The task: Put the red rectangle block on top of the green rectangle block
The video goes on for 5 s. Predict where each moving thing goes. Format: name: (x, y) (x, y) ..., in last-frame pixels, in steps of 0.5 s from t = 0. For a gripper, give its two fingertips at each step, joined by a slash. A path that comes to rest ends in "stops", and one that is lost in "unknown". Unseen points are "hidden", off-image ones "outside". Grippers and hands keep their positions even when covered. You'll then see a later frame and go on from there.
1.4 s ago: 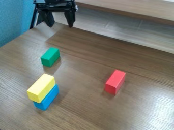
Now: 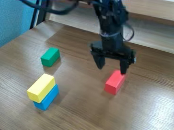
red rectangular block: (115, 82) (115, 82) (117, 83) (99, 72) (68, 54) (49, 47) (49, 48) (49, 48) (46, 49) (47, 50) (48, 50)
black robot gripper: (100, 69)/(123, 74) (103, 80)/(125, 86) (108, 86)/(126, 92) (92, 75)/(107, 79) (61, 57)/(76, 60) (42, 50)/(57, 52) (43, 51)/(56, 52) (43, 52)/(56, 53) (39, 53)/(53, 54) (40, 54)/(54, 55) (40, 55)/(56, 56)

